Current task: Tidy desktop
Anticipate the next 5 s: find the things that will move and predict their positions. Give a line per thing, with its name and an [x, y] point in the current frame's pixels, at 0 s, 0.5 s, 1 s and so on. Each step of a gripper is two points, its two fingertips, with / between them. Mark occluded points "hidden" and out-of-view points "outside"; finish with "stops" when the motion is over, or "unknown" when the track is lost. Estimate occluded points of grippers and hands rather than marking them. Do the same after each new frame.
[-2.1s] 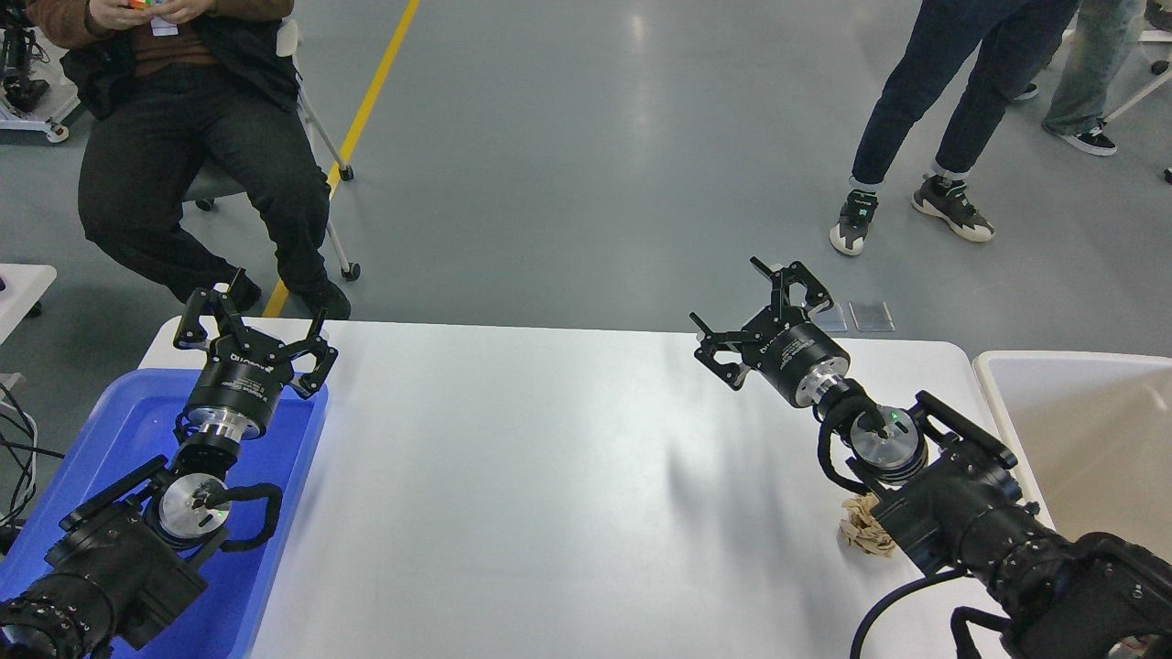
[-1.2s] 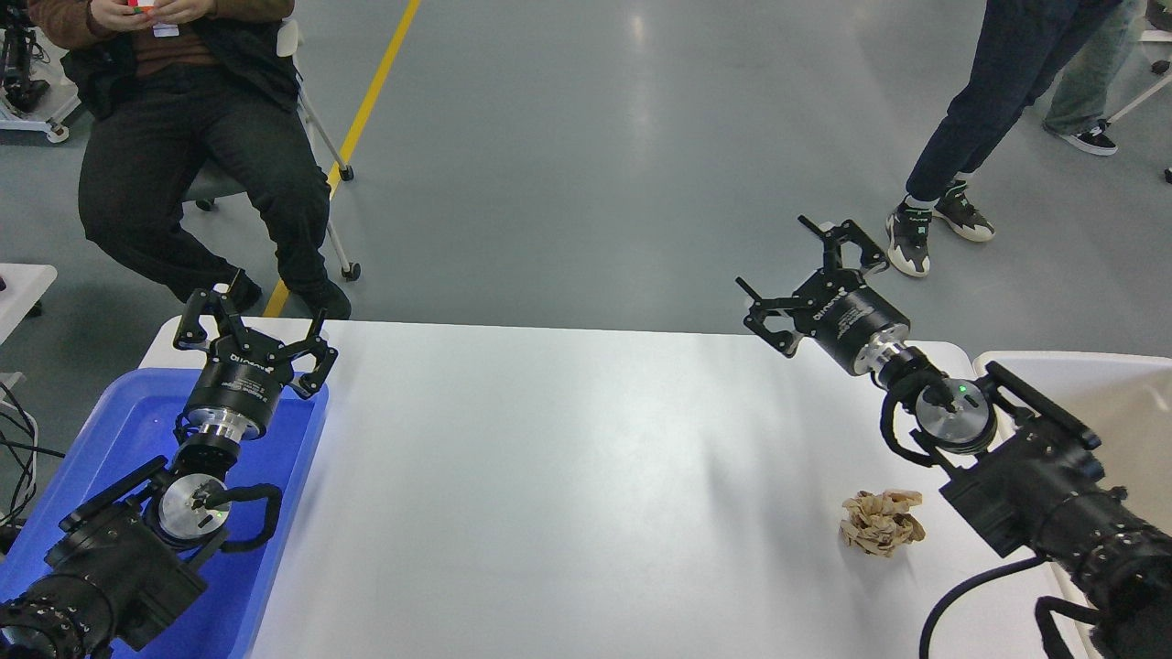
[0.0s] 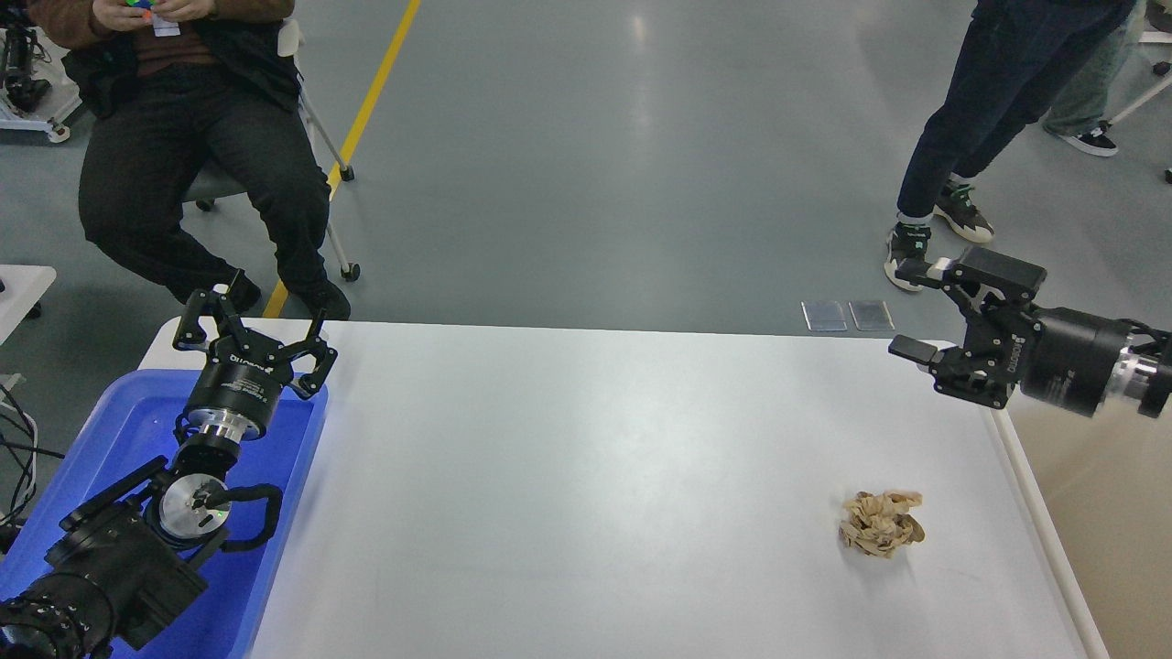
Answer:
crumpled brown paper ball: [883, 522] [883, 522] [883, 522] [879, 522] [879, 520] [882, 520] [881, 520] [883, 525] [890, 514] [946, 440] [1068, 316]
robot's right gripper: [904, 252]/[892, 321] [840, 399]/[881, 407] [859, 477]/[908, 454] [836, 486]/[884, 462] [828, 499]/[875, 473] [826, 507]/[873, 480] [824, 517]/[867, 488] [845, 508]/[845, 508] [845, 492]/[845, 492] [896, 418]/[896, 418] [1041, 261]/[1041, 261]

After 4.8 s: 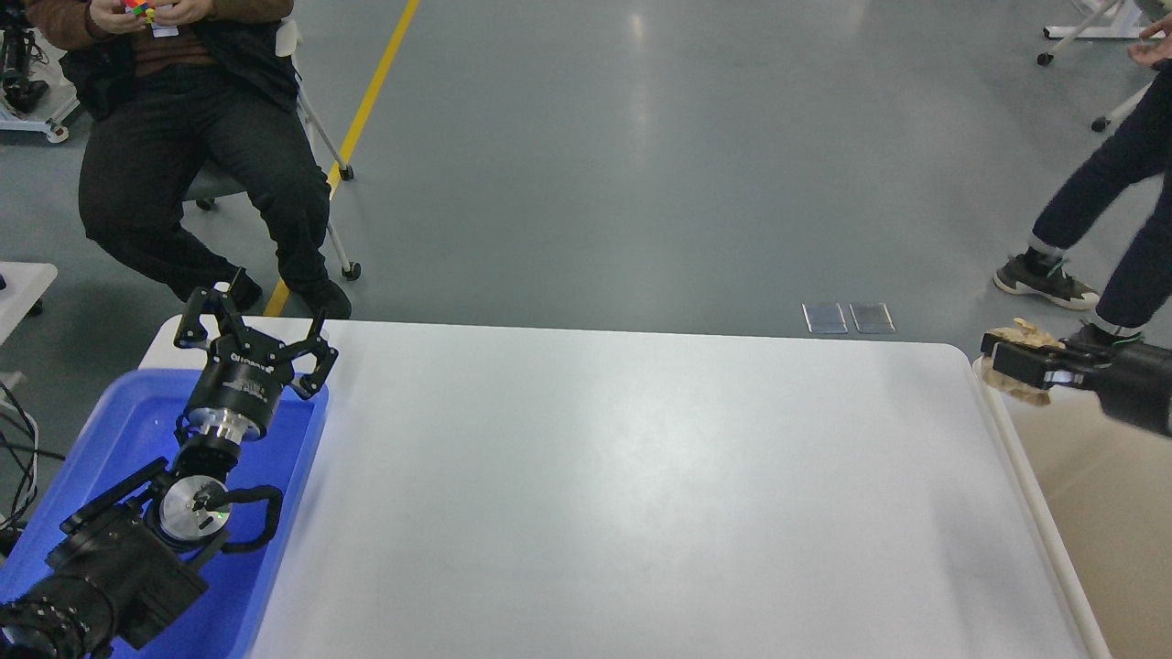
crumpled brown paper ball: [1020, 361] [1153, 239] [1165, 347] [1150, 446] [1126, 489] hidden hidden hidden hidden hidden hidden
robot's right gripper: [980, 325]/[980, 325] [1162, 189]/[1162, 189] outside outside [1153, 482]/[1146, 500] outside/[1135, 522] outside/[1165, 521] outside/[1167, 491] outside/[1146, 397] [1067, 165]/[998, 226] [870, 118]/[804, 175]

